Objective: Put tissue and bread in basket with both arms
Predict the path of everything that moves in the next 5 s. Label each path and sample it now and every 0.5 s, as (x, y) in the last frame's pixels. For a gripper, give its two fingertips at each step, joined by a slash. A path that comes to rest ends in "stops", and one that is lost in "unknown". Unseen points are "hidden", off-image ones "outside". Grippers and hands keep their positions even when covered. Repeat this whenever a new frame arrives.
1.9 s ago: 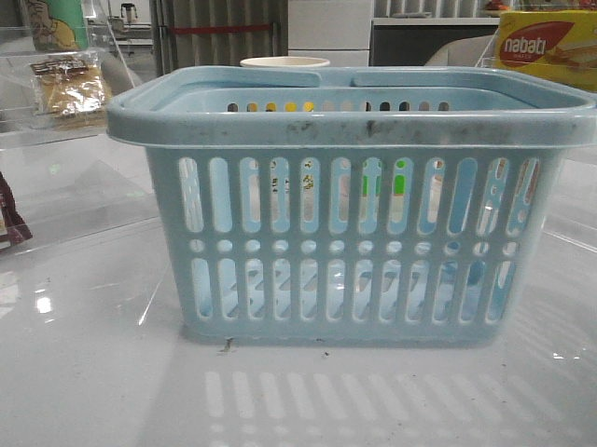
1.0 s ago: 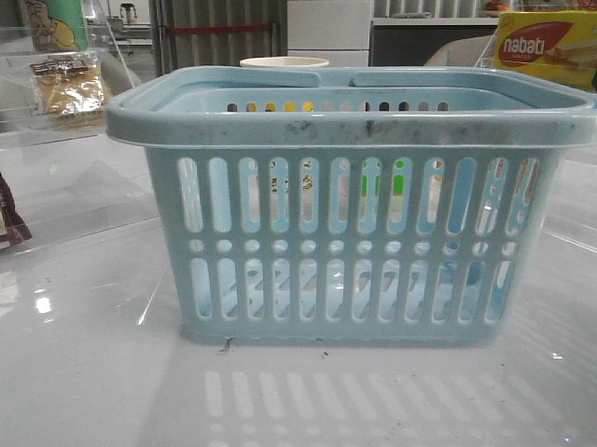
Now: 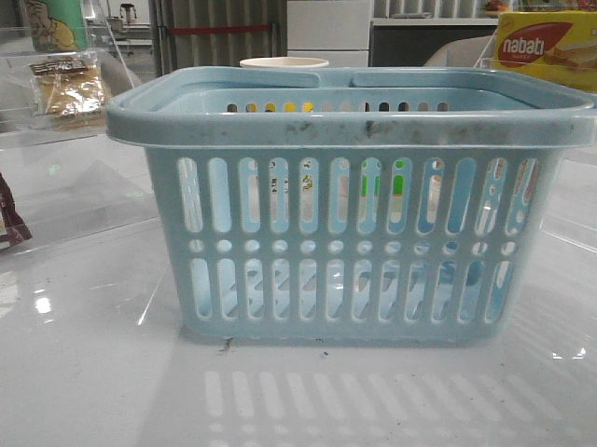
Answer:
black tissue pack: hidden (384, 20) (418, 157) (450, 285) stops
left gripper: outside outside outside outside outside outside outside outside (20, 80)/(0, 82) (45, 67)/(0, 69) (76, 94)/(12, 94)

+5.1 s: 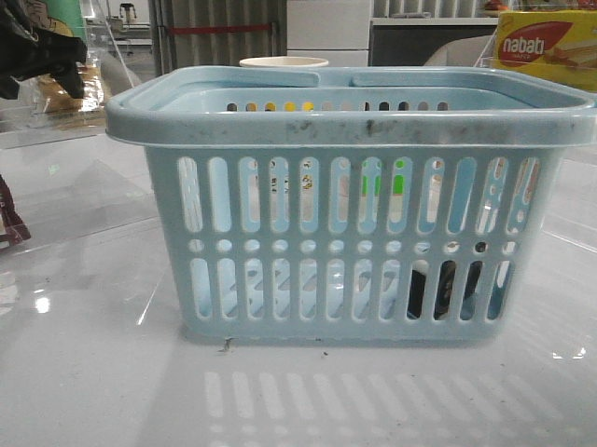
bread in clear wrapper: (71, 89) (79, 91) (81, 91) hidden hidden hidden (316, 121) (307, 202) (298, 220) stops
left gripper: (79, 97)/(13, 97) (89, 99)/(40, 98) (83, 97)/(52, 94) outside outside outside (325, 53)/(285, 53) outside outside outside outside

